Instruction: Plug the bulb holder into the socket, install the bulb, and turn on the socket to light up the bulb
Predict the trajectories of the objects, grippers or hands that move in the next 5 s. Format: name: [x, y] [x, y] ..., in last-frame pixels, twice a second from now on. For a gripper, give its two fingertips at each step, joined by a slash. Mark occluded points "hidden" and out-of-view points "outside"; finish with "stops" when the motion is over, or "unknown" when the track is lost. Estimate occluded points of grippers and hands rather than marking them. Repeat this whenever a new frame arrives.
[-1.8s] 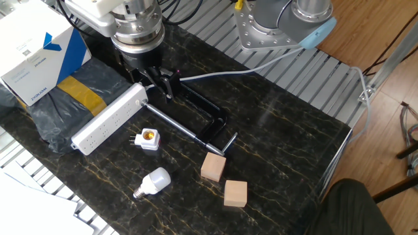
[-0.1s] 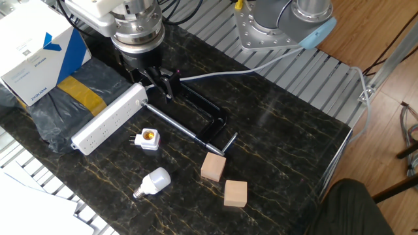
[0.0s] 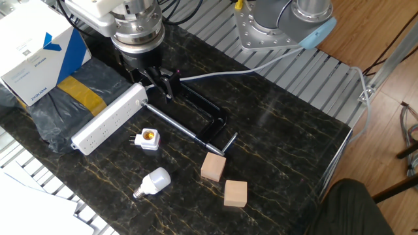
gripper: [168, 98]/[139, 79] [168, 98]/[139, 79] [168, 98]/[139, 79] [154, 91]/[154, 91] [154, 88]/[153, 87] stops

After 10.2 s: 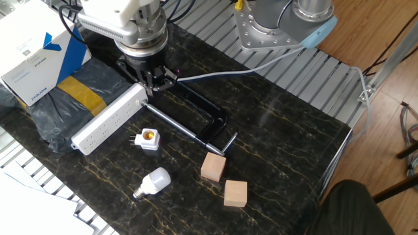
gripper: [154, 91]/[153, 91] [154, 91]/[153, 91] [154, 93]/[154, 93] [154, 97]/[154, 96] [154, 101]/[154, 101] [154, 107]/[154, 106] [155, 107]/[155, 107] [157, 107]/[157, 107] [162, 105]/[162, 105] [166, 101]/[164, 101] [165, 107]/[161, 107]

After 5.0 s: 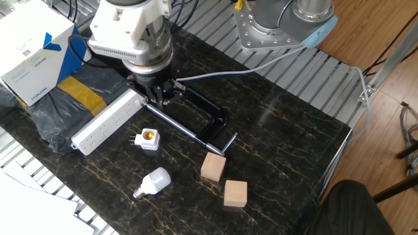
gripper: [164, 105]/[163, 105] [168, 115]/[153, 114] [163, 115]/[141, 121] [152, 118]/[131, 134] [151, 122]/[137, 141] [151, 127]/[139, 145] [150, 128]/[136, 145] [150, 125]/[138, 141] [150, 126]/[140, 144] [150, 126]/[142, 147] [151, 126]/[145, 147]

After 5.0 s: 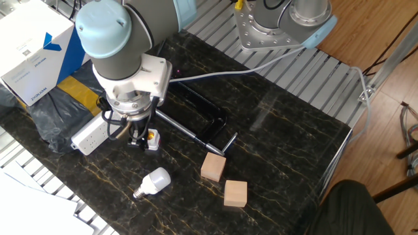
white bulb holder: [148, 139] [148, 139] [148, 139] [148, 139] [148, 139] [149, 137] [144, 132] [137, 133] [137, 134] [138, 132] [144, 127]
gripper: [151, 126]/[146, 147] [152, 126]/[147, 146] [154, 127]/[149, 147] [155, 130]/[150, 148] [155, 131]/[151, 147] [154, 135]/[152, 141] [146, 132]/[146, 132] [139, 133]/[138, 134] [137, 135]/[136, 136] [139, 133]/[139, 134] [144, 129]/[144, 129]

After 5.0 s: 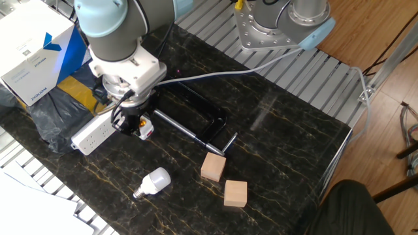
white bulb holder: [144, 127] [144, 123] [135, 134] [132, 137] [132, 137] [128, 141] [123, 144] stops
gripper: [145, 128]/[144, 128] [144, 125]/[144, 126] [137, 134]/[137, 134] [133, 138]/[133, 138] [135, 138]/[134, 139] [128, 143]/[128, 143] [124, 145]/[123, 146] stops

